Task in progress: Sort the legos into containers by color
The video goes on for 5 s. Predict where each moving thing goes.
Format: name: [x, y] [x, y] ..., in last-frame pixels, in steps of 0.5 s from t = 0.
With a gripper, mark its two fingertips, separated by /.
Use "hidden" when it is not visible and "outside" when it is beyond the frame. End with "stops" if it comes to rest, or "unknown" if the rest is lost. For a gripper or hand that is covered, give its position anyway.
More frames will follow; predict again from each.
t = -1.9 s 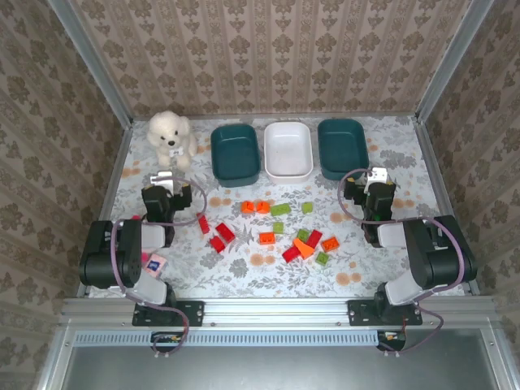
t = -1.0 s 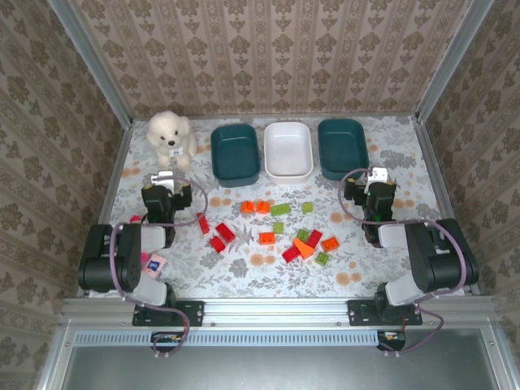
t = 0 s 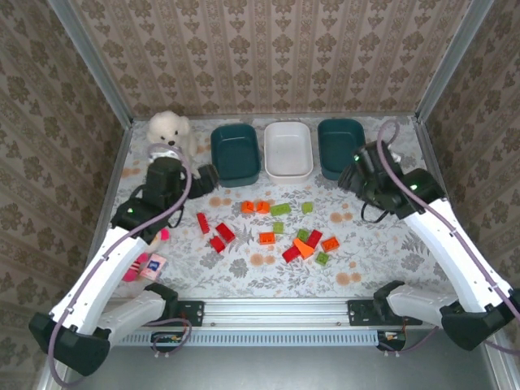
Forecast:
orange rectangular brick: [330, 244] [329, 244] [328, 244] [326, 244] [326, 244] [326, 245] [327, 246] [333, 244] hidden [338, 150] [341, 152]
robot's left gripper: [178, 179]/[208, 170] [227, 211]/[253, 212] [230, 209]/[254, 211] [232, 209]/[257, 210] [235, 208]/[259, 210] [235, 209]/[260, 210] [236, 209]/[260, 211] [237, 209]/[261, 210] [244, 197]/[268, 198] [239, 154]/[262, 146] [237, 157]/[261, 147]
robot's right gripper: [349, 179]/[371, 191] [329, 233]/[343, 250] [324, 230]/[332, 245] [330, 227]/[338, 244] [325, 236]/[339, 247] [320, 244]/[337, 251] [319, 247]/[334, 252] [327, 244]/[340, 249] [331, 198]/[340, 201] [336, 152]/[343, 155] [334, 153]/[346, 160]

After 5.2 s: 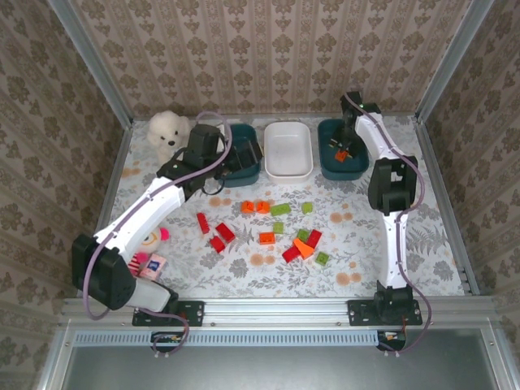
narrow red brick: [202, 223] [202, 223] [202, 223] [205, 217] [216, 185] [234, 156] [235, 161] stops
robot's left gripper: [234, 162]/[258, 152] [194, 206]/[218, 194] [191, 224]/[208, 214] [199, 223]/[207, 219] [212, 172]/[218, 170] [233, 154]/[238, 153] [230, 161]/[242, 159] [229, 149]/[247, 145] [222, 208]/[242, 204] [215, 211]/[234, 207] [221, 211]/[240, 207]
robot's right gripper: [334, 147]/[347, 154] [281, 152]/[299, 153] [268, 223]/[284, 218] [268, 223]/[284, 218] [276, 207]/[294, 204] [287, 193]/[305, 194] [310, 210]/[331, 215] [325, 251]/[344, 256] [314, 258]/[333, 264] [314, 258]/[331, 263] [319, 259]/[331, 262]

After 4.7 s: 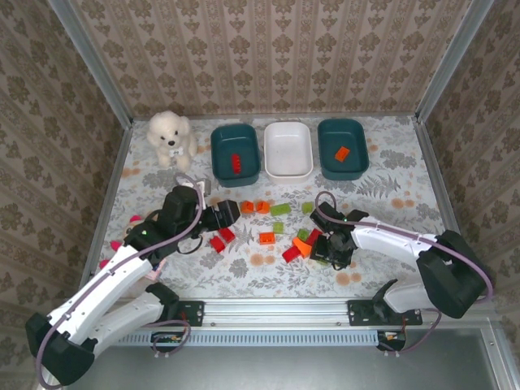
small green brick: [322, 258] hidden hidden hidden [288, 162] stops
robot's left gripper: [218, 213]/[237, 208] [223, 212]/[241, 208] [220, 193]/[240, 187] [210, 191]/[230, 183] [199, 211]/[218, 202] [196, 251]/[210, 241] [207, 248]/[220, 238] [209, 245]/[221, 236] [207, 249]/[218, 241] [206, 245]/[211, 242] [215, 175]/[222, 173]
robot's right gripper: [317, 258]/[332, 263] [321, 257]/[329, 259] [292, 181]/[301, 182] [286, 155]/[294, 157] [281, 159]/[296, 163] [258, 163]/[275, 163] [269, 220]/[284, 218] [269, 220]/[284, 218] [269, 220]/[284, 218] [269, 220]/[284, 218] [280, 197]/[296, 198]

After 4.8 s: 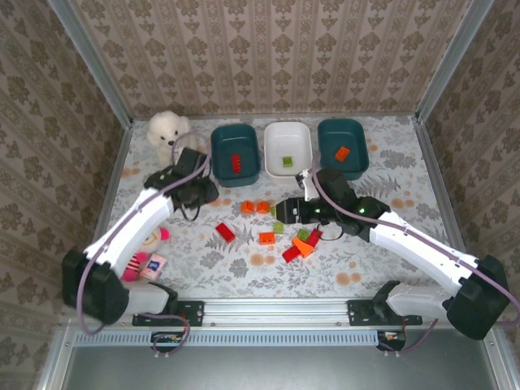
small green brick: hidden hidden hidden hidden [307, 207] [307, 207] [307, 200] [306, 190] [282, 169] stops
robot's left gripper: [205, 197]/[211, 194] [226, 159]/[233, 158] [223, 163]/[230, 163] [220, 166]/[232, 164] [215, 147]/[235, 143] [223, 211]/[244, 206] [216, 215]/[236, 208] [218, 216]/[238, 209] [220, 202]/[242, 195] [213, 202]/[234, 195] [219, 208]/[240, 204]
robot's right gripper: [276, 211]/[291, 210] [285, 191]/[300, 192] [292, 195]/[307, 196] [295, 198]/[312, 200] [304, 197]/[323, 198] [302, 209]/[321, 207] [300, 210]/[314, 208] [303, 199]/[312, 198] [282, 158]/[290, 157] [277, 170]/[291, 171] [281, 150]/[298, 151]

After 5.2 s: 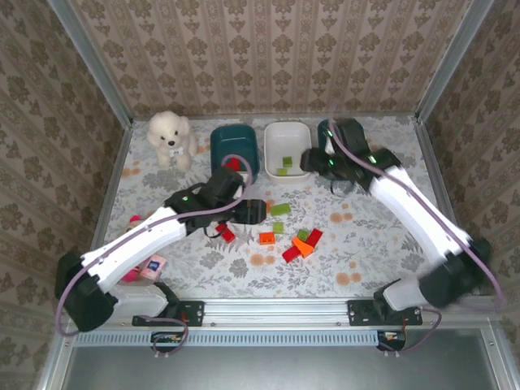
red rectangular brick: [314, 237] [314, 237] [313, 238] [313, 239] [313, 219] [288, 178] [250, 153] [248, 167] [248, 170] [249, 170] hidden
robot's left gripper: [242, 209]/[262, 211] [298, 218]/[316, 228] [307, 223]/[323, 233] [310, 231]/[321, 239] [317, 229]/[324, 234] [288, 152]/[297, 153] [243, 151]/[250, 150] [244, 166]/[252, 165] [240, 165]/[256, 163] [206, 162]/[223, 155] [171, 220]/[187, 209]
robot's right gripper: [304, 162]/[322, 165] [349, 222]/[366, 231] [351, 231]/[369, 240] [351, 233]/[369, 242] [350, 233]/[368, 242] [335, 221]/[353, 230] [308, 210]/[326, 219] [306, 205]/[323, 214] [311, 176]/[329, 184] [263, 204]/[284, 199] [247, 219]/[259, 203]

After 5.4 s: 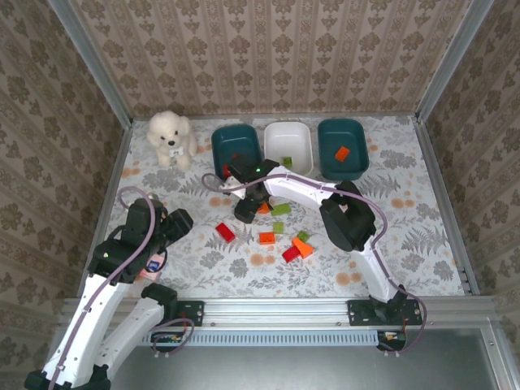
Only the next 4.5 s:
robot's left gripper: [169, 228]/[186, 218] [171, 229]/[187, 219] [172, 230]/[188, 219] [173, 230]/[188, 220] [212, 212]/[228, 207] [248, 190]/[265, 187] [252, 192]/[268, 190] [269, 201]/[287, 204] [296, 219]/[314, 227] [293, 230]/[310, 240]
robot's right gripper: [245, 216]/[255, 197] [242, 212]/[251, 194] [243, 215]/[251, 201] [245, 211]/[249, 205] [289, 155]/[297, 152] [332, 158]/[339, 159] [330, 163]/[344, 166] [330, 139]/[347, 143] [355, 213]/[375, 220] [367, 229]/[387, 236]

